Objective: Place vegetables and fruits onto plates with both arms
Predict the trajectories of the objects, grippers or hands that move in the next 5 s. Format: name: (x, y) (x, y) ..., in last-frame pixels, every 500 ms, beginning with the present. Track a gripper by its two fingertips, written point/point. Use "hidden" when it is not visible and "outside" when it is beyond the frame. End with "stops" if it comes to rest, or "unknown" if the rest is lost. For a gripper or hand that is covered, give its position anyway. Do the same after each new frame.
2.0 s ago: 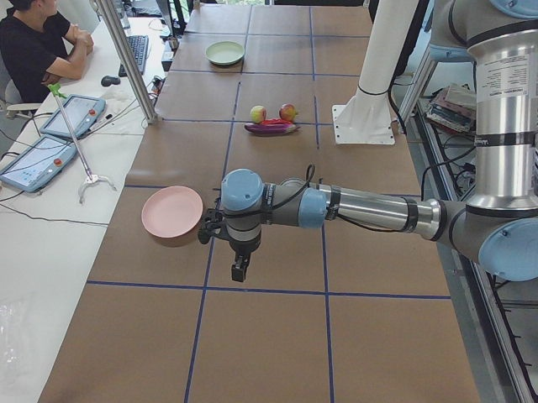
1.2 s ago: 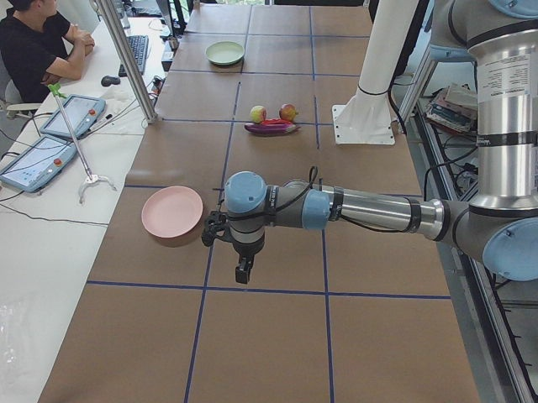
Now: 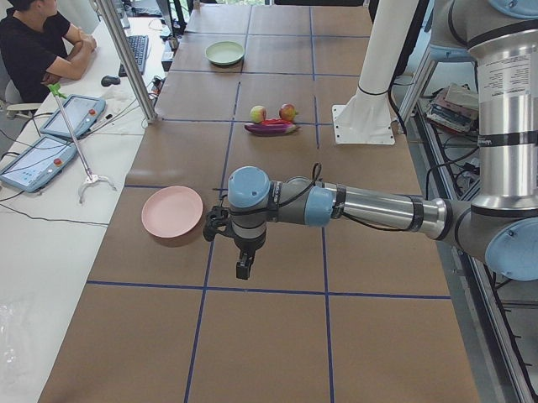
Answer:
red pomegranate: (288, 113) (288, 113) (288, 113) (288, 113) (288, 113) (288, 113) (288, 113) (287, 111) (272, 84) (256, 57) (242, 42)
robot's left gripper: (246, 276)/(254, 247) (245, 276)/(254, 247) (246, 276)/(254, 247) (249, 273)/(257, 244) (248, 271)/(257, 243) (245, 269)/(255, 241) (245, 269)/(255, 241) (245, 269)/(255, 241) (244, 268)/(254, 240) (240, 260)/(251, 232) (227, 216)/(235, 192)
robot's right gripper: (277, 7)/outside (277, 7)/outside (275, 9)/(273, 3) (264, 30)/(264, 24) (268, 72)/(270, 63) (275, 99)/(279, 89) (282, 112)/(286, 101) (280, 120)/(284, 110) (279, 106)/(283, 98) (259, 66)/(263, 59) (234, 47)/(236, 40)

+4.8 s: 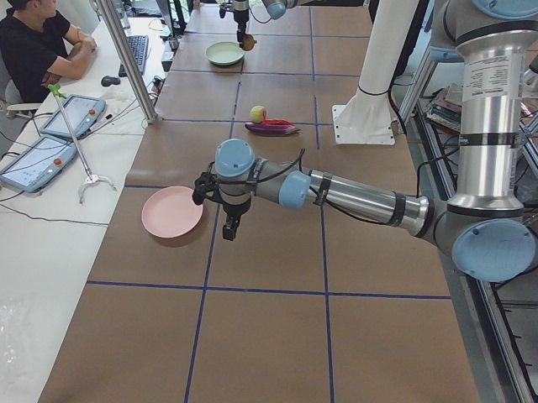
red pomegranate: (247, 42) (237, 43) (226, 44) (220, 48) (217, 54) (223, 55) (228, 54) (230, 52) stops
purple eggplant: (272, 128) (272, 128) (272, 128) (272, 128) (272, 128) (272, 130) (265, 131) (233, 131) (202, 141) (178, 180) (171, 205)
robot's left gripper: (234, 240)/(243, 214) (229, 183)/(234, 161) (248, 146)/(250, 128) (266, 135)/(268, 119) (270, 137)/(273, 123) (270, 139)/(272, 126) (271, 137)/(272, 129) (251, 128)/(252, 122) (197, 148)/(199, 141) (173, 200)/(175, 194) (163, 221)/(167, 206)
robot's right gripper: (244, 52)/(247, 44) (228, 50)/(230, 42) (226, 50)/(227, 41) (226, 48)/(227, 39) (226, 47)/(227, 38) (226, 47)/(227, 38) (226, 47)/(227, 38) (224, 54)/(227, 45) (228, 78)/(233, 71) (241, 99)/(248, 92) (247, 109)/(255, 102)

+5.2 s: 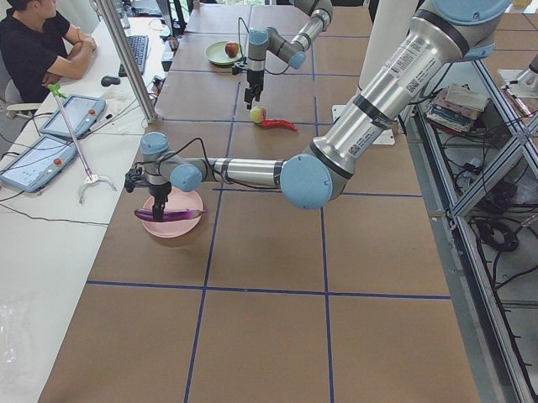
yellow-pink peach: (258, 114) (258, 114) (257, 113) hidden hidden hidden (216, 43) (217, 45) stops
red chili pepper: (277, 124) (277, 124) (277, 124) hidden hidden hidden (279, 125) (269, 121) (260, 117) (221, 151) (184, 184)
robot's left gripper: (161, 221)/(166, 203) (160, 212)/(164, 193) (183, 178)/(184, 160) (229, 143)/(227, 125) (252, 138)/(249, 122) (267, 136)/(266, 121) (270, 133)/(268, 118) (269, 127)/(269, 122) (252, 118)/(251, 113) (203, 142)/(202, 137) (165, 190)/(165, 184)
robot's right gripper: (249, 112)/(257, 104) (256, 118)/(263, 110) (253, 120)/(261, 112) (233, 98)/(240, 92) (215, 66)/(221, 58) (212, 49)/(217, 41) (215, 49)/(220, 40) (215, 53)/(220, 41) (212, 53)/(217, 43) (221, 55)/(228, 47) (231, 58)/(238, 52)

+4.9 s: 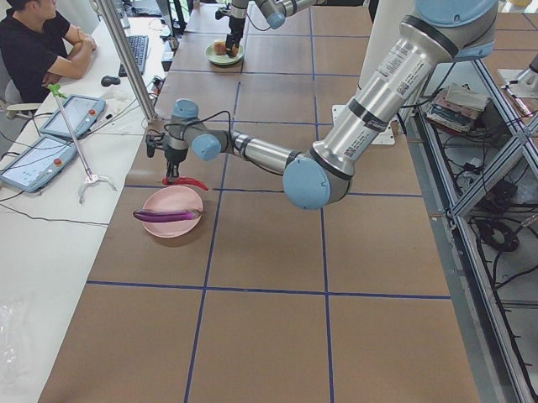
red chili pepper: (185, 182) (180, 191) (175, 199) stops
robot's left gripper: (169, 184)/(169, 179) (156, 200)/(155, 191) (159, 200)/(160, 181) (188, 186)/(190, 165) (206, 195)/(215, 175) (214, 245)/(228, 221) (226, 273)/(239, 245) (252, 295)/(260, 264) (245, 298)/(254, 267) (242, 303)/(252, 273) (240, 310)/(250, 279)
robot's right gripper: (230, 57)/(237, 51) (234, 61)/(242, 55) (238, 49)/(245, 43) (251, 20)/(255, 15) (264, 8)/(266, 5) (270, 10)/(271, 5) (274, 12)/(274, 6) (281, 12)/(282, 6) (288, 16)/(287, 10) (288, 12)/(287, 7) (280, 3)/outside

